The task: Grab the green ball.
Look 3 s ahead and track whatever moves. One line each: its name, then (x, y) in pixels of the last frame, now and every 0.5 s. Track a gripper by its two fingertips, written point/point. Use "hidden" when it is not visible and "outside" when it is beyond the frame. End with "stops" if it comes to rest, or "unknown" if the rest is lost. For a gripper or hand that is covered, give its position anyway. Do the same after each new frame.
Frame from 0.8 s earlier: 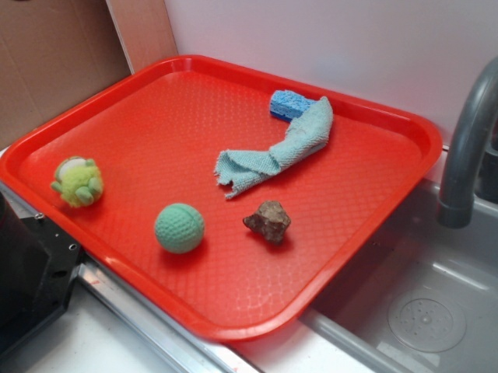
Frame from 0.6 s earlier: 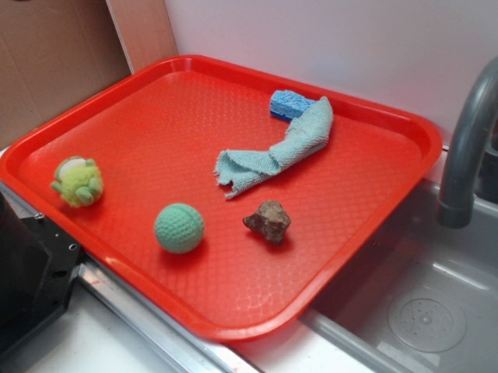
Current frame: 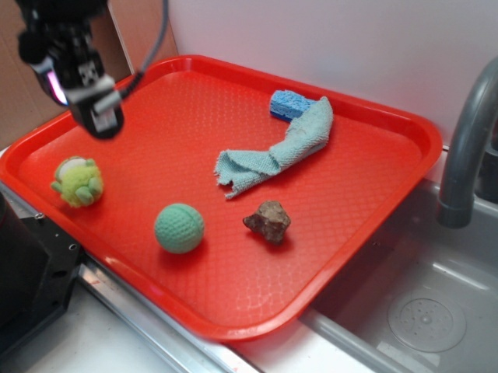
green ball: (180, 228) (180, 228) (180, 228) (185, 233) (150, 174) (105, 99) (78, 54)
robot's right gripper: (71, 88)/(106, 106) (155, 162)/(156, 206) (188, 170)/(177, 220) (216, 215)/(201, 262) (198, 209)/(188, 239) (123, 117)/(123, 140) (95, 39)/(105, 51)

